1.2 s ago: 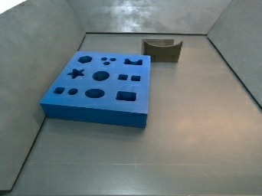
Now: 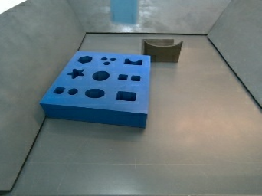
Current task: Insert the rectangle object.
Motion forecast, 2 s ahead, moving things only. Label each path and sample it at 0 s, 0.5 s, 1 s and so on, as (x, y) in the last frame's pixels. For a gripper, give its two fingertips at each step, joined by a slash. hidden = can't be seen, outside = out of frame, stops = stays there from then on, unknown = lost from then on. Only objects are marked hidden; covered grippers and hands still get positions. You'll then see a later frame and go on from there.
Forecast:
light blue rectangular block: (124, 0) (131, 31) (134, 59) (130, 72) (126, 82)
robot gripper: outside (117, 24)/(145, 30) (121, 56)/(147, 62) (117, 71)/(142, 75) (115, 81)/(139, 85)

